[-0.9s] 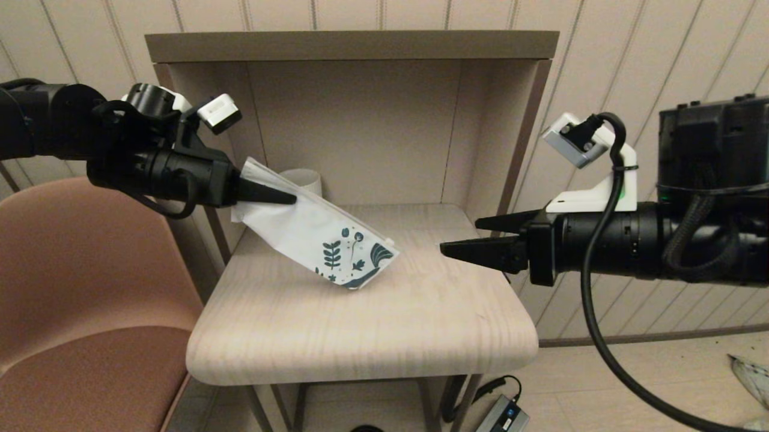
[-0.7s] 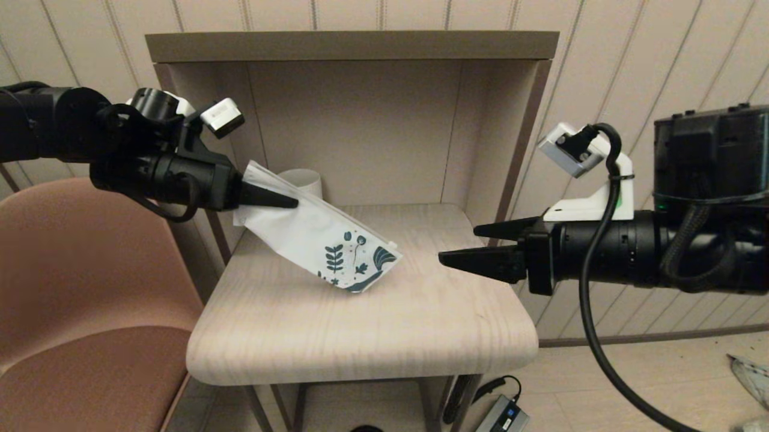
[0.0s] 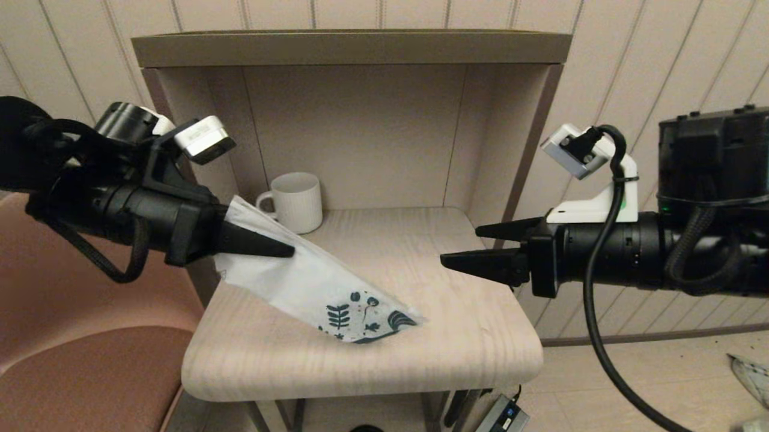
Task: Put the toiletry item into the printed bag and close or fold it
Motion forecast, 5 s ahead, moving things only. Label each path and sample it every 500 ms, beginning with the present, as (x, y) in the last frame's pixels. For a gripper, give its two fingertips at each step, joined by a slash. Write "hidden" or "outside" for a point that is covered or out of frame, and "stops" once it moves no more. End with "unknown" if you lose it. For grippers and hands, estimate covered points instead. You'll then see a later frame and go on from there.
white zip bag with leaf print: (306, 281) (255, 334) (285, 284) (342, 228) (358, 230) (340, 227) (339, 256) stops
robot's left gripper: (290, 248)/(290, 248) (242, 303)/(242, 303) (278, 262)/(279, 262) (331, 198)/(333, 197) (340, 208)/(370, 197) (302, 198)/(348, 181) (243, 254)/(298, 250) (170, 286)/(171, 286) outside outside outside
robot's right gripper: (441, 263)/(478, 234) (449, 259)/(481, 232) (465, 253)/(467, 252) (464, 256)/(465, 255) (459, 262)/(461, 261) (458, 262)/(459, 261) (460, 262)/(461, 261) (500, 236)/(501, 235) (723, 330)/(724, 329) outside outside

